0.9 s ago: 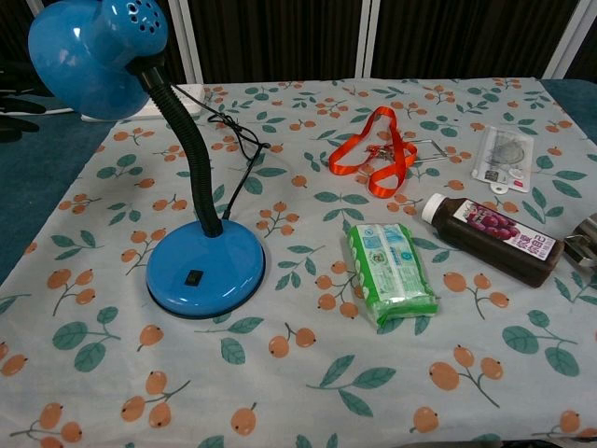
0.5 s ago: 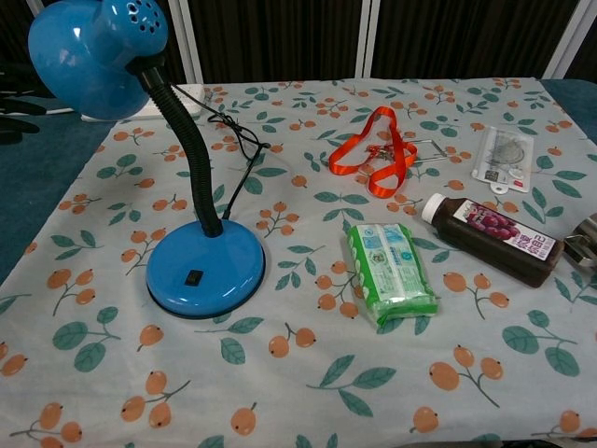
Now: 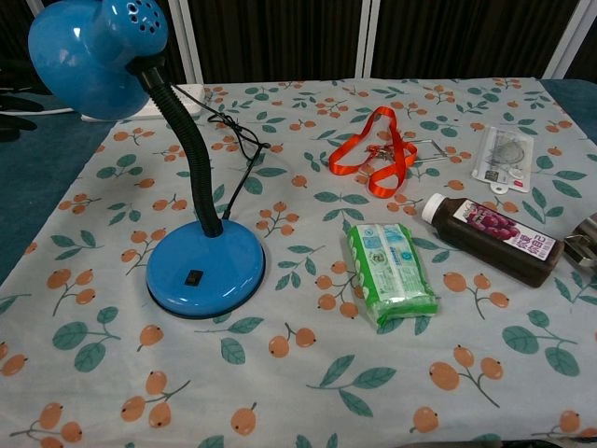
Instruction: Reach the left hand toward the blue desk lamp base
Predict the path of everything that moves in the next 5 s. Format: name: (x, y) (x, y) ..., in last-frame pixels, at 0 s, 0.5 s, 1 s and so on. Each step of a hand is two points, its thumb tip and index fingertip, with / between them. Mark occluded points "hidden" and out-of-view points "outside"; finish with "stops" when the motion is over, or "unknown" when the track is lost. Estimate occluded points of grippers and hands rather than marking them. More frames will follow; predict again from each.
left robot hand: (20, 134)/(44, 108) (21, 133)/(45, 106) (4, 205)/(54, 126) (8, 288)/(82, 215) (94, 277)/(160, 229) (118, 289)/(180, 251) (135, 299)/(196, 271) (133, 303)/(194, 279) (133, 306)/(194, 280) (133, 309)/(193, 266) (85, 288)/(152, 217)

